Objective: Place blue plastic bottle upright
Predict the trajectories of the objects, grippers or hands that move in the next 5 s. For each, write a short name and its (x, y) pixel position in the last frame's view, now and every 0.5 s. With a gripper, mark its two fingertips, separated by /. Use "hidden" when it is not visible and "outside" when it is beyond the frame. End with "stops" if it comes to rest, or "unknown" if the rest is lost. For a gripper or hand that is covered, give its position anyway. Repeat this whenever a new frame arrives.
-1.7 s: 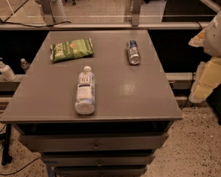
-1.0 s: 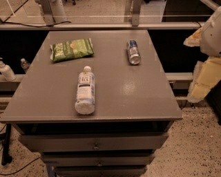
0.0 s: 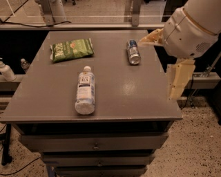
robot gripper with yellow fingers: (138, 44)/(171, 100) (131, 38)/(165, 91) (123, 32)/(159, 83) (106, 38)/(145, 84) (89, 44)/(132, 84) (73, 54)/(119, 86) (59, 66)/(109, 88) (58, 74)/(109, 89) (66, 79)/(104, 88) (75, 83)/(99, 88) (78, 83)/(101, 86)

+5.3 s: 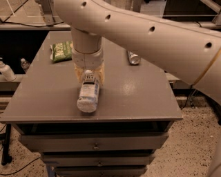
clear plastic bottle with blue and white label: (89, 88) (88, 83) (86, 78) (86, 73) (88, 68) (88, 63) (87, 62) (88, 62) (90, 60) (89, 56) (88, 51)
robot gripper with yellow fingers: (80, 82)/(102, 85) (78, 77)/(101, 80) (76, 71)/(100, 75) (75, 66)/(100, 71) (75, 63)/(100, 64) (73, 59)/(98, 58) (73, 57)/(94, 56) (74, 58)/(93, 55) (77, 57)/(93, 53) (74, 53)/(90, 48) (75, 51)/(89, 44)

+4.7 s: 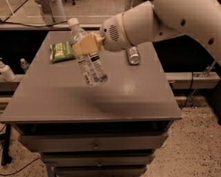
clear plastic bottle with blue and white label: (88, 54) (89, 49) (91, 49) (93, 52) (96, 54) (97, 60) (99, 66) (103, 72) (106, 75) (107, 76) (107, 77)
robot gripper with yellow fingers: (74, 52)/(89, 46) (75, 50)/(89, 43) (79, 52)/(91, 43) (84, 56)/(94, 45) (89, 60)/(97, 46) (91, 66)/(99, 52) (93, 71)/(101, 57) (98, 77)/(106, 63) (101, 80)/(109, 66) (102, 81)/(110, 67) (102, 83)/(111, 68)

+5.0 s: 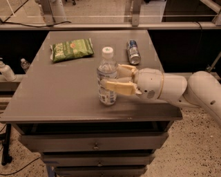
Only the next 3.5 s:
robot gripper with yellow fingers: (102, 83)/(111, 68) (103, 96)/(112, 65) (111, 103)/(121, 65) (123, 108)/(133, 65) (143, 114)/(156, 69) (159, 116)/(175, 71) (159, 111)/(176, 66) (185, 85)/(209, 45)

